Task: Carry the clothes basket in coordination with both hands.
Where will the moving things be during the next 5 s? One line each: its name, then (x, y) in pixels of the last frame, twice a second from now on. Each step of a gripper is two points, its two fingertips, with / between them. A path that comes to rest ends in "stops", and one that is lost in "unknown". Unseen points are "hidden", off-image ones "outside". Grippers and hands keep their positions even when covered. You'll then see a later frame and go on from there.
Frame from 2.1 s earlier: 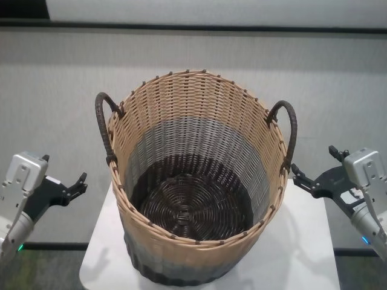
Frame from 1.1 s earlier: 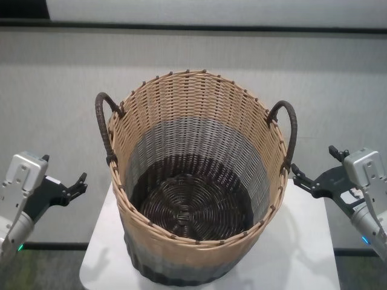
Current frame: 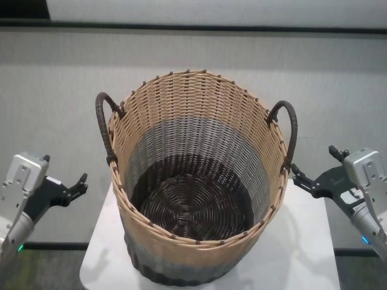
robot's left gripper: (43, 156)/(77, 173) (23, 162)/(58, 178) (14, 150)/(49, 164) (22, 144)/(57, 160) (37, 140)/(71, 158) (44, 136)/(78, 154) (52, 137)/(85, 156) (56, 139)/(89, 158) (55, 140)/(88, 159) (59, 141)/(91, 159) (72, 140)/(103, 159)
robot's right gripper: (298, 170)/(331, 152) (324, 165)/(358, 149) (332, 141)/(364, 132) (308, 135)/(336, 130) (293, 139)/(320, 132) (291, 140)/(319, 133) (287, 142)/(312, 138) (284, 144)/(306, 143) (281, 144)/(304, 142) (278, 144)/(301, 140) (283, 143)/(306, 140)

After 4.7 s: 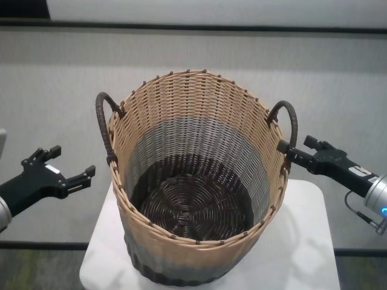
robot's left gripper: (63, 141)/(95, 160) (79, 138)/(110, 157) (88, 131)/(118, 150) (80, 124)/(112, 143) (84, 118)/(116, 137) (91, 113)/(122, 132) (94, 103)/(124, 122) (100, 96)/(130, 116) (101, 95)/(131, 115) (96, 96)/(126, 115) (96, 98)/(125, 117)
robot's right gripper: (280, 144)/(303, 140) (286, 142)/(308, 140) (290, 141)/(312, 139) (290, 141)/(311, 138) (288, 140)/(310, 137) (287, 141)/(309, 138) (283, 143)/(305, 139) (279, 144)/(302, 140) (276, 144)/(299, 140) (271, 139)/(297, 134) (265, 133)/(290, 129)

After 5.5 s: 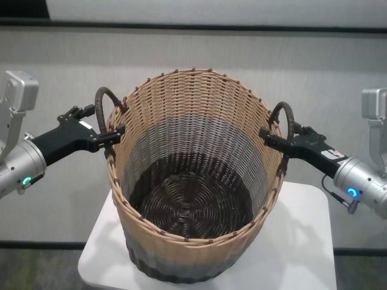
woven wicker clothes basket: (194, 174) (194, 174) (194, 174) (194, 174) (194, 174) (193, 174) (191, 173) (189, 173) (188, 168) (188, 158) (188, 154)
robot's left gripper: (94, 99)/(123, 117) (93, 98)/(122, 116) (93, 99)/(122, 116) (93, 99)/(122, 117) (96, 100)/(120, 115) (101, 103)/(115, 112) (104, 107)/(109, 110) (104, 107)/(105, 108) (99, 92)/(100, 93) (94, 72)/(95, 73) (92, 67)/(93, 68)
robot's right gripper: (261, 130)/(287, 126) (261, 129)/(287, 125) (263, 129)/(284, 125) (268, 128)/(280, 127) (274, 129)/(277, 128) (276, 129)/(277, 129) (276, 129)/(277, 129) (275, 128)/(276, 128) (277, 117)/(278, 116) (283, 104)/(284, 104) (285, 101)/(286, 101)

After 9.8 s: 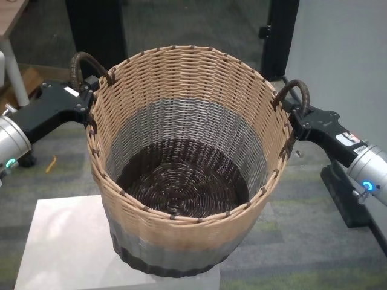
woven wicker clothes basket: (188, 158) (188, 158) (185, 163) (169, 167) (144, 185) (132, 189) (124, 192) (117, 193) stops
robot's left gripper: (94, 70)/(95, 71) (94, 70)/(95, 71) (85, 76)/(86, 76) (67, 87)/(68, 88) (57, 100)/(58, 100) (49, 104)/(50, 105) (42, 109)/(43, 109) (37, 117)/(38, 117) (38, 127)/(39, 127) stops
robot's right gripper: (284, 102)/(285, 102) (284, 102)/(285, 102) (282, 105)/(283, 105) (258, 122)/(259, 122) (222, 142)/(222, 142) (205, 148)/(206, 147) (196, 151)/(197, 151) (187, 155)/(188, 154) (182, 165)/(183, 164) stops

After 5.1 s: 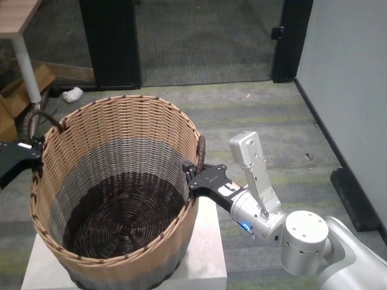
robot's left gripper: (39, 128)/(40, 128) (37, 126)/(43, 128) (33, 124)/(50, 129) (27, 122)/(56, 131) (25, 122)/(57, 132) (21, 122)/(54, 131) (6, 115)/(41, 123) outside/(32, 104) outside/(30, 84) outside/(40, 63) (7, 36)/(47, 47)
robot's right gripper: (182, 166)/(183, 166) (180, 167)/(183, 165) (175, 168)/(186, 162) (169, 171)/(191, 159) (166, 173)/(194, 157) (168, 172)/(196, 156) (179, 162)/(207, 147) (191, 149)/(220, 136) (206, 124)/(236, 113) (233, 95)/(267, 88) (249, 84)/(285, 78)

